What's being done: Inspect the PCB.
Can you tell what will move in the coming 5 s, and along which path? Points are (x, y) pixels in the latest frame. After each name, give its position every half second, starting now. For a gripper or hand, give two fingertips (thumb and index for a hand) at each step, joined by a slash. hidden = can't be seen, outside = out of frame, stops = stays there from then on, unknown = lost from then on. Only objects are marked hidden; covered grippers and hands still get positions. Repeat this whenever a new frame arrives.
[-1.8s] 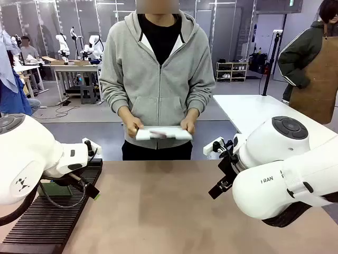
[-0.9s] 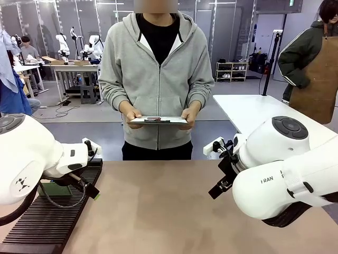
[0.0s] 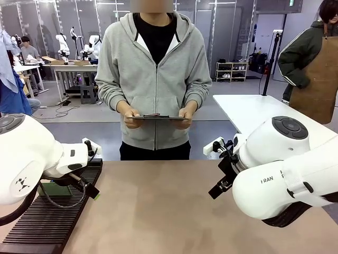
robot's left gripper: (96, 197)/(80, 184) (96, 194)/(80, 182) (63, 179)/(54, 174) (20, 165)/(26, 169) outside outside outside outside outside/(4, 167) (6, 189)/(21, 169) (7, 187)/(21, 167)
robot's right gripper: (229, 181)/(212, 194) (229, 182)/(212, 194) (247, 174)/(238, 179) (280, 181)/(284, 169) (300, 183)/(304, 165) (310, 185)/(314, 165) stops

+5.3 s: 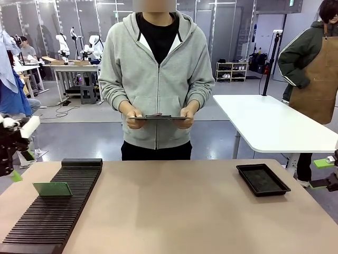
green circuit board: (52, 189) (52, 189) (52, 189) (52, 189) (52, 189) (52, 186) (52, 184) (57, 171) (69, 156) (87, 132) (104, 112)
robot's left gripper: (20, 180)/(33, 160) (33, 182)/(43, 165) (32, 189)/(41, 172) (36, 188)/(42, 174) (35, 191)/(40, 182) (38, 188)/(38, 187) (36, 186)/(37, 186) (29, 177)/(30, 177) (47, 172)/(48, 171) (77, 136)/(78, 136) (100, 122)/(100, 122)

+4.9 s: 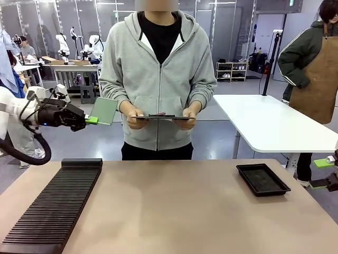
green circuit board: (104, 111) (107, 113) (109, 114) (109, 114) (109, 114) (109, 114) (109, 114) (109, 113) (109, 112) (110, 109) (111, 106)
black clipboard with paper: (163, 117) (164, 117) (166, 117) (172, 116) (173, 114) (174, 113) (175, 113) (175, 113) (174, 114) (173, 116) (173, 117)
hand on the left: (142, 116)/(147, 121) (143, 116)/(148, 121) (144, 114)/(150, 121) (131, 110)/(139, 121) (113, 103)/(121, 111) (109, 102)/(106, 106) (112, 103)/(101, 106) (112, 103)/(100, 104) (112, 103)/(99, 103) (114, 101)/(102, 101) (116, 99)/(104, 98)
hand on the right: (186, 116)/(175, 121) (187, 116)/(177, 121) (188, 115)/(179, 121) (193, 114)/(182, 119) (193, 112)/(182, 118) (192, 109)/(180, 117) (192, 108)/(180, 116) (192, 109)/(180, 116) (192, 110)/(181, 116) (193, 112)/(183, 119) (194, 115)/(185, 121)
robot's left gripper: (97, 122)/(97, 123) (104, 125)/(104, 125) (104, 125)/(104, 125) (104, 125)/(104, 125) (104, 125)/(104, 125) (104, 125)/(104, 125) (104, 125)/(104, 125) (104, 124)/(104, 125) (103, 122)/(104, 126) (100, 117)/(102, 129) (98, 115)/(101, 130)

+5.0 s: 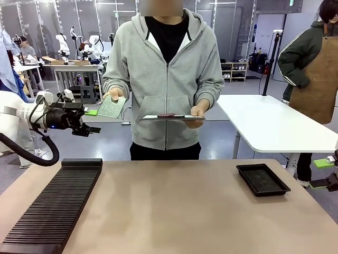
green circuit board: (111, 106) (112, 106) (132, 87) (157, 77) (159, 77) (160, 79) (161, 83) (163, 85) (166, 87) (175, 88) (185, 89)
hand on the left: (116, 99)/(104, 98) (116, 99)/(105, 97) (132, 84)/(130, 89) (148, 76)/(146, 83) (149, 76)/(146, 83) (150, 77)/(150, 83) (152, 79)/(155, 85) (155, 83)/(156, 87) (158, 84)/(160, 89) (166, 86)/(173, 92) (177, 87)/(189, 94)
robot's left gripper: (98, 115)/(101, 130) (98, 115)/(101, 130) (98, 115)/(101, 130) (97, 115)/(100, 130) (49, 120)/(58, 140) (7, 145)/(22, 163) (3, 153)/(18, 170) stops

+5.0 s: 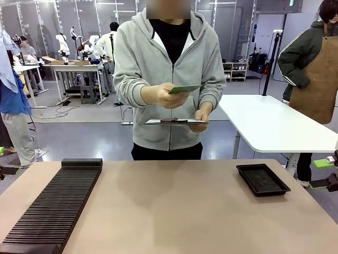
green circuit board: (185, 89) (185, 99) (189, 106) (190, 108) (191, 110) (190, 110) (190, 109) (191, 110) (192, 111) (191, 112) (191, 113)
hand on the left: (177, 87)/(189, 94) (185, 96)/(193, 96) (187, 101)/(194, 100) (188, 104)/(196, 103) (189, 105)/(196, 104) (189, 105)/(195, 104) (189, 105)/(195, 103) (190, 105)/(196, 104) (191, 106)/(196, 104) stops
robot's right gripper: (310, 185)/(314, 165) (310, 185)/(314, 165) (310, 185)/(314, 165) (308, 184)/(313, 164) (277, 174)/(279, 143) (238, 151)/(237, 116) (239, 150)/(238, 116) (239, 150)/(238, 115) (209, 130)/(206, 97) (193, 126)/(189, 94) (190, 118)/(189, 97)

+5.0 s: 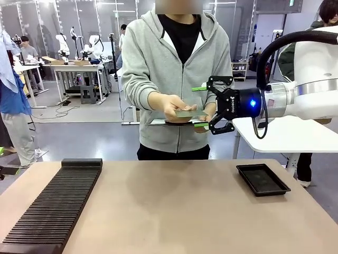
hand on the left: (190, 108)/(196, 107) (191, 107)/(196, 106) (191, 108)/(197, 106) (191, 108)/(197, 106) (191, 108)/(197, 106) (191, 108)/(197, 106) (191, 108)/(196, 106) (188, 103)/(190, 106) (184, 97)/(186, 107) (182, 96)/(185, 106) (182, 99)/(182, 107)
robot's right gripper: (190, 118)/(189, 97) (190, 114)/(190, 103) (192, 114)/(192, 113) stops

